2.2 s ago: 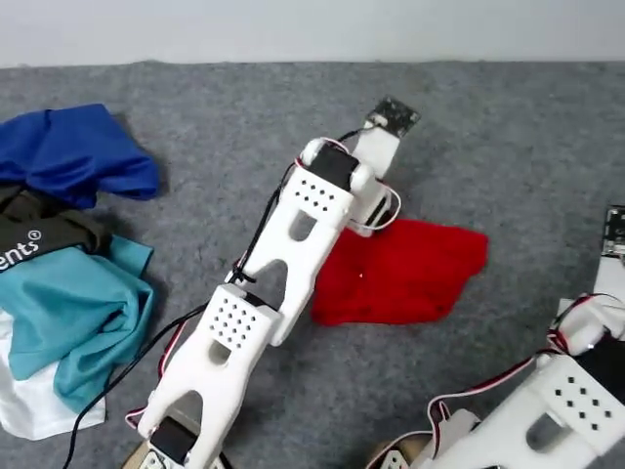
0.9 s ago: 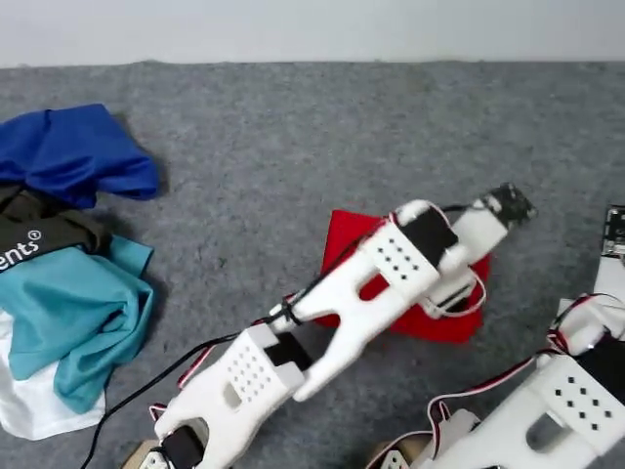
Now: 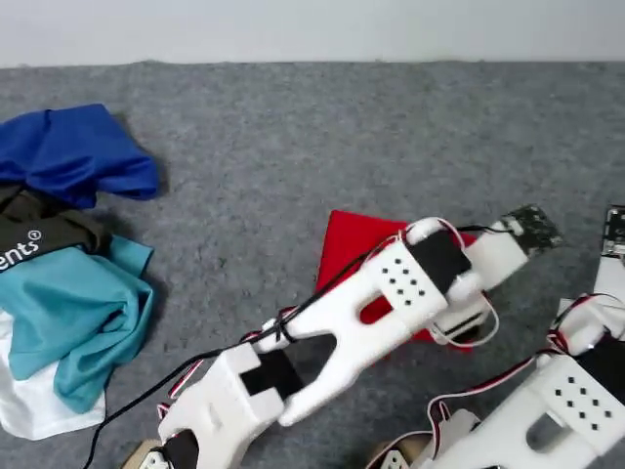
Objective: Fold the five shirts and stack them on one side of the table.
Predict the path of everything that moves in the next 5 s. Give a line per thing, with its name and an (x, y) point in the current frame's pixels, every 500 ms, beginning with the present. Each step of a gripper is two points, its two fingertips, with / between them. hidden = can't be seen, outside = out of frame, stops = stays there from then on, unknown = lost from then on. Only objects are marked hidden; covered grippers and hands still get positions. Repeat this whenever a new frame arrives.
red shirt: (402, 284) (402, 288) (402, 288) (402, 288) (402, 292) (401, 295) (400, 295) (400, 295) (400, 297) stops
left gripper: (445, 334)/(439, 327) (417, 298)/(410, 292) (356, 256)/(349, 252) (347, 236)/(339, 233) (355, 251)/(347, 247) (352, 260)/(344, 256) (351, 264)/(343, 260) (351, 265)/(343, 261) (351, 266)/(344, 262) (352, 267)/(344, 263) (357, 247)/(350, 244)
right gripper: (576, 320)/(585, 322) (576, 320)/(585, 322) (469, 291)/(478, 289) (416, 276)/(424, 272) (414, 304)/(422, 300) (419, 327)/(427, 323) (418, 320)/(426, 317) (413, 291)/(420, 287) (410, 320)/(418, 316) (418, 356)/(426, 352) (457, 335)/(465, 332)

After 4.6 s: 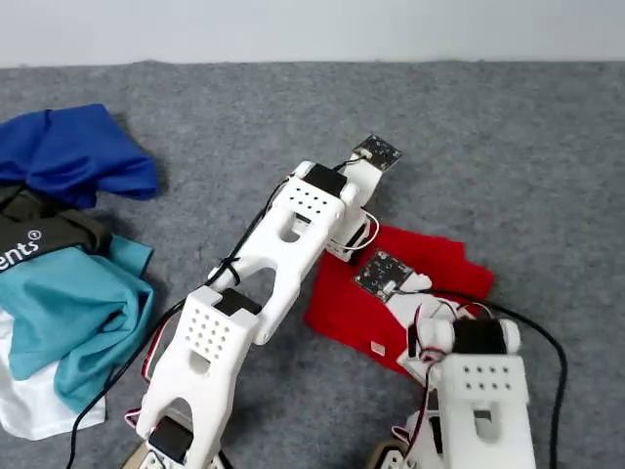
red shirt: (398, 300) (398, 300) (393, 296) (376, 277) (382, 273) (391, 271) (366, 268) (366, 268) (367, 268) (373, 266) (384, 259)
left gripper: (352, 267)/(344, 263) (358, 244)/(350, 240) (355, 246)/(347, 242) (355, 246)/(347, 242) (355, 246)/(347, 242) (345, 246)/(337, 242) (321, 246)/(313, 242) (318, 256)/(311, 252) (318, 256)/(311, 252) (319, 249)/(311, 245) (321, 230)/(313, 226)
right gripper: (420, 363)/(428, 360) (461, 329)/(469, 326) (436, 309)/(443, 306) (418, 278)/(426, 275) (438, 271)/(446, 269) (454, 262)/(462, 260) (398, 251)/(406, 247) (436, 240)/(443, 237) (412, 246)/(420, 243) (408, 247)/(416, 244) (433, 239)/(440, 237)

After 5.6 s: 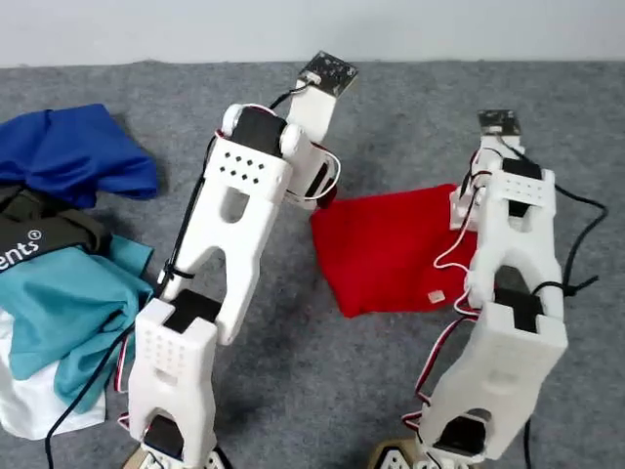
red shirt: (398, 251) (363, 269) (363, 269) (361, 268) (384, 254) (447, 220) (528, 242) (580, 264) stops
left gripper: (323, 208)/(315, 204) (340, 246)/(332, 242) (344, 264)/(336, 260) (334, 245)/(326, 242) (319, 226)/(311, 223) (296, 205)/(288, 203) (291, 201)/(283, 199) (291, 201)/(283, 199) (291, 201)/(283, 199) (187, 220)/(172, 219) (73, 238)/(53, 243)
right gripper: (462, 230)/(470, 230) (387, 237)/(394, 234) (394, 254)/(414, 247) (393, 254)/(406, 250) (418, 246)/(427, 244) (481, 227)/(489, 227) (564, 258)/(571, 262) (618, 280)/(623, 287) (619, 266)/(623, 277) (534, 233)/(549, 235) (472, 234)/(495, 228)

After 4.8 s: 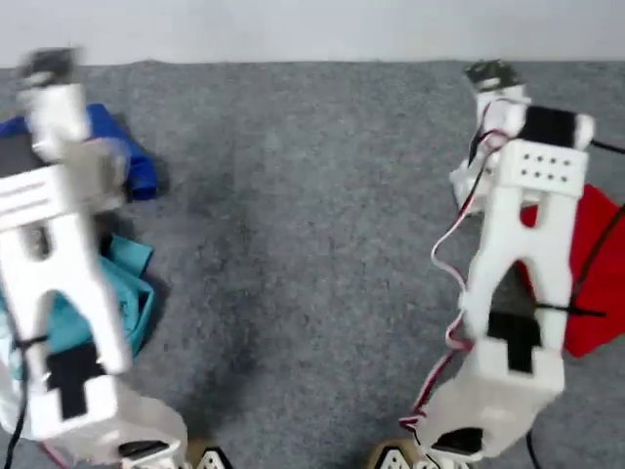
dark olive shirt with white lettering: (41, 228) (41, 228) (39, 219) (39, 219) (39, 219) (39, 219) (46, 218) (53, 217) (156, 223) (279, 235) (384, 264)
blue shirt: (70, 156) (70, 156) (70, 156) (70, 156) (70, 156) (70, 156) (70, 156) (70, 156) (79, 156) (87, 156) (88, 156)
teal shirt: (75, 315) (75, 315) (74, 310) (74, 310) (74, 310) (74, 310) (75, 310) (76, 310) (74, 304) (72, 299) (72, 299)
left gripper: (109, 234)/(88, 234) (18, 242)/(0, 256) outside outside outside outside outside (12, 207)/(4, 211) (152, 203)/(145, 203) (306, 202)/(299, 199) (373, 221)/(367, 215)
right gripper: (471, 209)/(493, 204) (475, 272)/(497, 265) (466, 298)/(488, 290) (464, 298)/(487, 290) (463, 298)/(485, 290) (461, 298)/(483, 290) (447, 299)/(468, 291) (433, 301)/(452, 291) (444, 296)/(465, 287) (463, 291)/(486, 283) (484, 293)/(509, 288)

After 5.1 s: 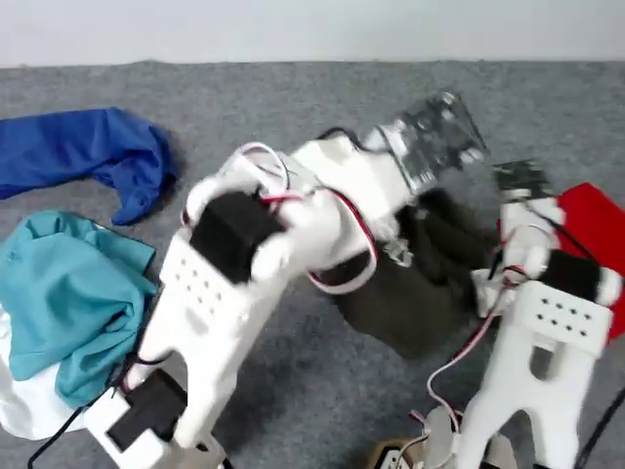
dark olive shirt with white lettering: (405, 270) (326, 264) (324, 262) (321, 260) (318, 258) (318, 258) (318, 258) (321, 259) (327, 259) (333, 258) (340, 257)
left gripper: (387, 225)/(381, 218) (264, 211)/(256, 207) (281, 217)/(270, 212) (299, 223)/(284, 218) (316, 229)/(298, 223) (317, 229)/(293, 221) (318, 258)/(287, 246) (306, 308)/(279, 291) (288, 307)/(273, 295) (289, 289)/(278, 280) (290, 271)/(282, 266)
right gripper: (488, 293)/(514, 289) (512, 293)/(541, 293) (479, 302)/(509, 297) (447, 310)/(477, 300) (414, 319)/(444, 304) (405, 319)/(435, 303) (399, 317)/(419, 304) (409, 314)/(417, 309) (423, 308)/(430, 304) (432, 296)/(440, 293) (441, 284)/(449, 281)

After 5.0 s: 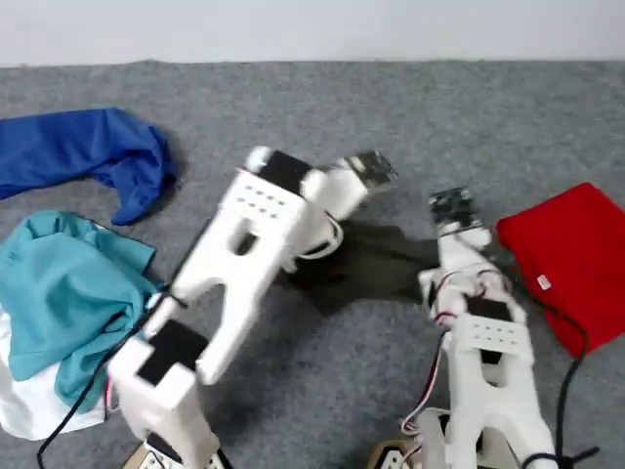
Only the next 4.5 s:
dark olive shirt with white lettering: (340, 257) (347, 238) (365, 215) (371, 227) (324, 311) (329, 305) (350, 262) (346, 233) (340, 246) (333, 275)
left gripper: (290, 271)/(282, 266) (245, 222)/(237, 218) (194, 184)/(186, 180) (138, 167)/(129, 162) (47, 213)/(33, 199) (93, 198)/(78, 189) (182, 162)/(173, 158) (213, 133)/(204, 129) (215, 159)/(206, 155) (193, 206)/(180, 199)
right gripper: (441, 284)/(449, 281) (485, 210)/(493, 208) (522, 140)/(531, 139) (560, 138)/(570, 141) (623, 311)/(623, 327) (590, 242)/(594, 252) (533, 122)/(543, 122) (505, 79)/(515, 78) (484, 118)/(499, 115) (476, 216)/(501, 209)

